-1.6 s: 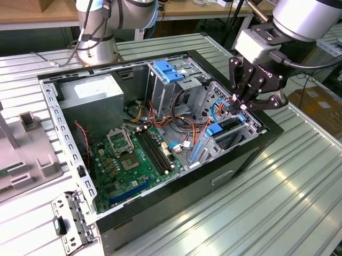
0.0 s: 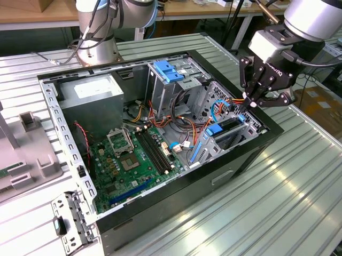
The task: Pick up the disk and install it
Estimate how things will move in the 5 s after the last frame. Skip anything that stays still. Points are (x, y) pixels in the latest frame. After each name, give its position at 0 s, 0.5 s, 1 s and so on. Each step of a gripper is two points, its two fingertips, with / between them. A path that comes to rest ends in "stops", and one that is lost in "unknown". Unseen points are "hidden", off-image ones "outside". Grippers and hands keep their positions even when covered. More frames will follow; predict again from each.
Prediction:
gripper: (245, 108)/(245, 108) (245, 108)/(245, 108) (246, 107)/(246, 108) (249, 107)/(250, 107) stops

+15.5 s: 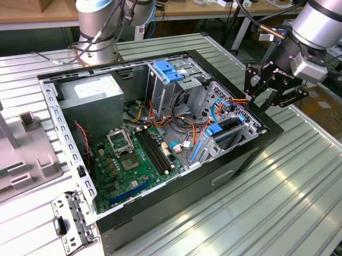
gripper: (247, 106)/(260, 111) (246, 104)/(259, 109) (246, 102)/(259, 107) (247, 100)/(260, 105) (248, 100)/(260, 105) (248, 99)/(260, 104) (248, 100)/(260, 103) (248, 100)/(260, 103) (251, 101)/(257, 103) stops

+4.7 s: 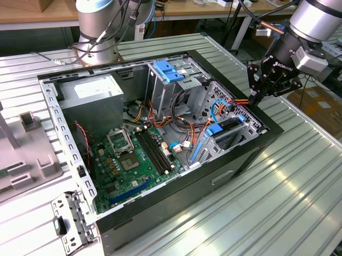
black power connector with coloured wires: (248, 102) (248, 100) (248, 100) (248, 99) (245, 103) (241, 107) (238, 111) (235, 114) (233, 116) stops
gripper: (252, 101)/(255, 102) (253, 99)/(256, 100) (252, 98)/(255, 98) (252, 98)/(255, 99) (250, 99)/(252, 100) (246, 104)/(249, 104) (243, 107)/(246, 108) (240, 113)/(243, 114) (237, 115)/(240, 116) stops

